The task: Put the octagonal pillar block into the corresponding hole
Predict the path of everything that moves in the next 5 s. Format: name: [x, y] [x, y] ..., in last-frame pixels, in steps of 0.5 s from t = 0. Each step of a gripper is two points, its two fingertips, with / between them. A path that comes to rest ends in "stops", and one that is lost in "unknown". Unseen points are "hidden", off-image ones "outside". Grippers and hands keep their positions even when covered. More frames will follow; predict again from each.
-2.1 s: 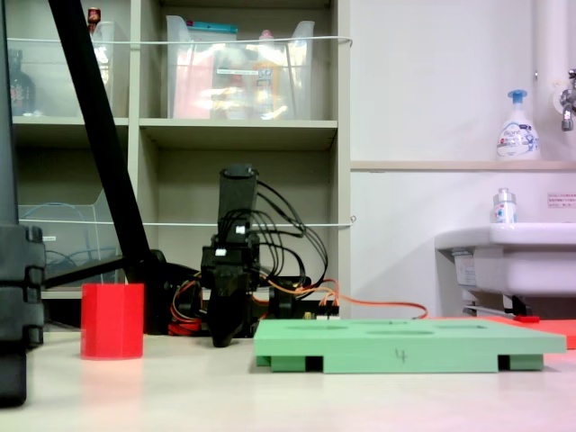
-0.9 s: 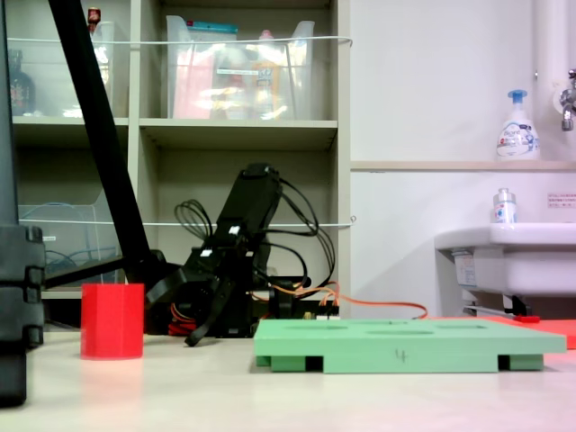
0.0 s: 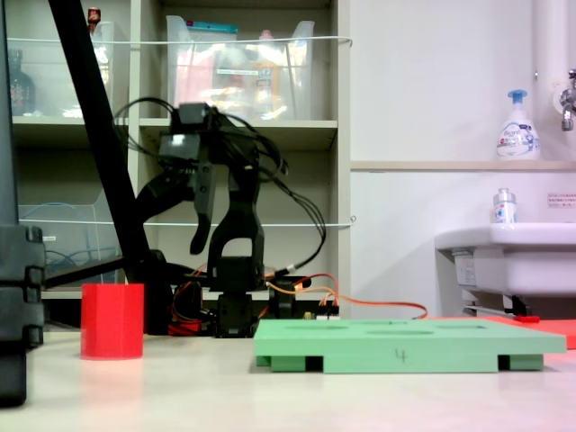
red octagonal pillar block: [112, 321] [112, 321] [112, 321] [112, 321] [112, 321] [110, 320] [107, 317] [130, 306] [203, 278] [280, 267] [308, 280]
gripper: [189, 259]/[200, 258] [173, 254]/[180, 260] [164, 271]/[161, 290] [164, 280]/[157, 306] [164, 291]/[157, 313] [162, 283]/[152, 306] [160, 297]/[151, 316] [164, 280]/[159, 290] [192, 261]/[219, 261] [246, 260]/[305, 261] [258, 269]/[320, 274]

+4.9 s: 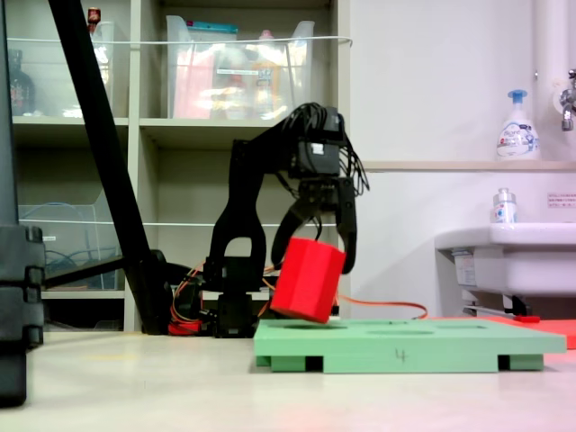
red octagonal pillar block: [307, 280] [312, 283] [316, 288] [321, 298] [321, 301] [317, 317] stops
gripper: [258, 267]/[320, 271] [262, 273]/[325, 276] [265, 279]/[329, 281] [271, 290]/[337, 292] [270, 296]/[336, 299] [263, 299]/[334, 304] [251, 248]/[336, 234] [245, 265]/[271, 232] [237, 381]/[241, 344] [236, 388]/[239, 362] [236, 388]/[239, 362]

